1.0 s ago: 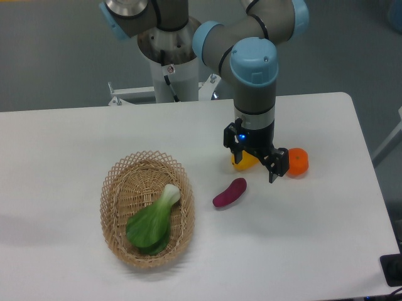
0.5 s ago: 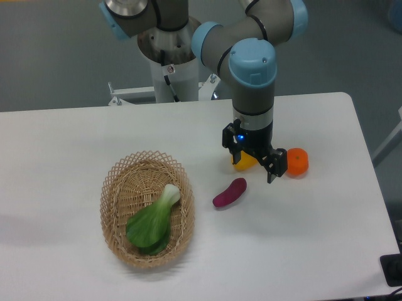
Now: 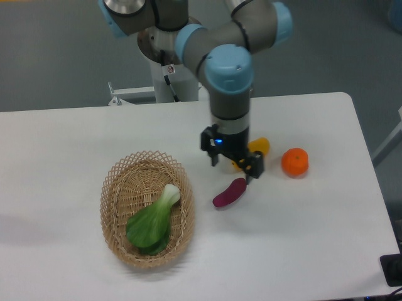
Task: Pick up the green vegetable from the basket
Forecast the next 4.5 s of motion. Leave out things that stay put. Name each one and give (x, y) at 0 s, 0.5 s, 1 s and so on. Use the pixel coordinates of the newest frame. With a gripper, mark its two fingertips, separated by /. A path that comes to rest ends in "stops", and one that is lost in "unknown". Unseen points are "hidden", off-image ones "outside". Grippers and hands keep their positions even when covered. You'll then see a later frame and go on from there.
green bok choy: (153, 221) (153, 221) (153, 221) (153, 221) (153, 221) (153, 221) (152, 224) (155, 223) (183, 216) (238, 201)
gripper: (248, 181)/(217, 165) (195, 180)/(166, 164) (172, 195)/(143, 181) (175, 204)/(147, 189) (177, 206)/(150, 192) (176, 207)/(153, 195) (170, 207)/(160, 202) (172, 205)/(162, 200) (191, 199)/(180, 193) (258, 182)/(246, 177)

